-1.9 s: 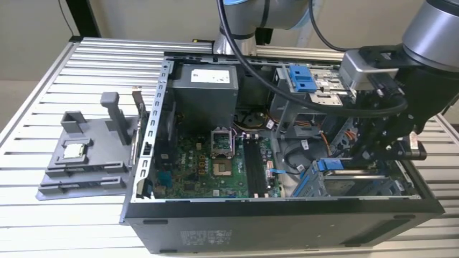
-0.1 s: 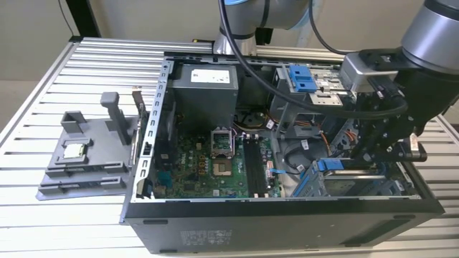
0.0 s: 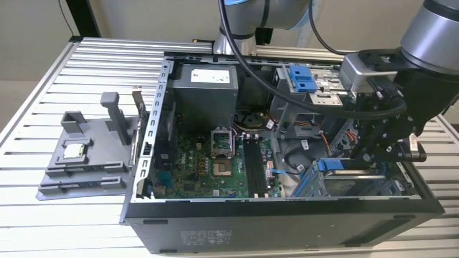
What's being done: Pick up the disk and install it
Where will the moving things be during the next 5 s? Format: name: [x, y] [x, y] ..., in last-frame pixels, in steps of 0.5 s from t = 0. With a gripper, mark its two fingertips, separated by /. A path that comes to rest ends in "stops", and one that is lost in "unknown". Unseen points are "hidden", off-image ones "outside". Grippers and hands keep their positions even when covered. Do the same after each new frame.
gripper: [363, 160]/[363, 160] [361, 160]/[361, 160] [360, 160]/[360, 160] [354, 134]/[379, 176] [359, 127]/[385, 169] [362, 123]/[390, 166] [366, 122]/[395, 165] [370, 121]/[402, 166] [374, 124]/[408, 171] [378, 129]/[414, 178] [384, 134]/[420, 185]

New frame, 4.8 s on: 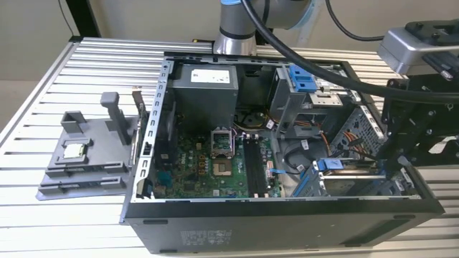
gripper: [382, 132]/[419, 182] [385, 137]/[422, 188] [388, 141]/[425, 192] [388, 141]/[425, 192] [388, 141]/[425, 192] [388, 141]/[425, 192] [390, 141]/[428, 192] [390, 143]/[428, 194] [387, 141]/[423, 190] [382, 136]/[416, 183] [377, 133]/[410, 180]

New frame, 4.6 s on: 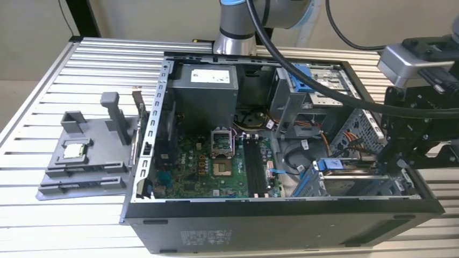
gripper: [380, 135]/[415, 182] [376, 133]/[409, 179] [374, 130]/[406, 175] [372, 126]/[403, 171] [374, 126]/[406, 172] [386, 156]/[386, 156] [391, 154]/[391, 154] [387, 123]/[420, 171] [390, 124]/[426, 172] [389, 127]/[426, 174] [387, 129]/[426, 176]

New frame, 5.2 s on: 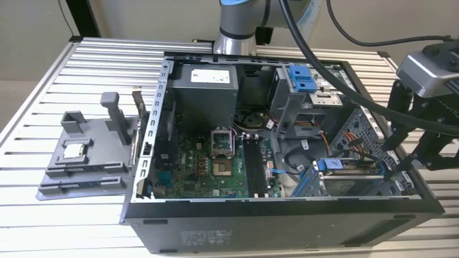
gripper: [387, 130]/[427, 176] [387, 131]/[429, 177] [388, 134]/[432, 179] [389, 138]/[435, 183] [386, 141]/[432, 186] [388, 143]/[434, 188] [384, 147]/[430, 191] [383, 146]/[429, 190] [400, 171]/[400, 171] [399, 171]/[399, 171] [397, 167]/[397, 167]

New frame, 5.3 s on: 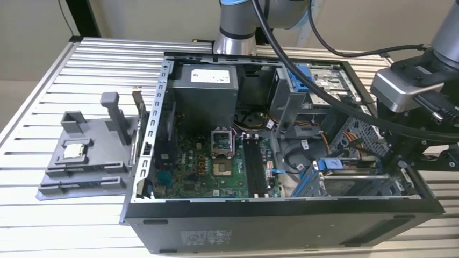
black drive power cable: [364, 151] [363, 151] [362, 150] [360, 150] [357, 149] [355, 147] [352, 144] stops
gripper: [395, 165]/[395, 165] [392, 164]/[392, 164] [391, 164]/[391, 164] [383, 165]/[383, 165] [372, 163]/[372, 163] [368, 157]/[368, 157] [364, 150]/[364, 150] [364, 149]/[364, 149] [362, 149]/[362, 149] [364, 150]/[364, 150] [365, 150]/[365, 150]

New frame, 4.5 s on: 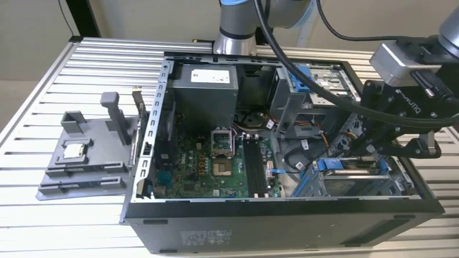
gripper: [364, 150]/[364, 150] [365, 150]/[365, 150] [361, 150]/[361, 150] [362, 152]/[362, 152] [362, 154]/[362, 154] [368, 154]/[368, 154] [373, 154]/[373, 154] [371, 154]/[371, 154] [372, 154]/[372, 154] [372, 154]/[372, 154] [367, 155]/[367, 155]

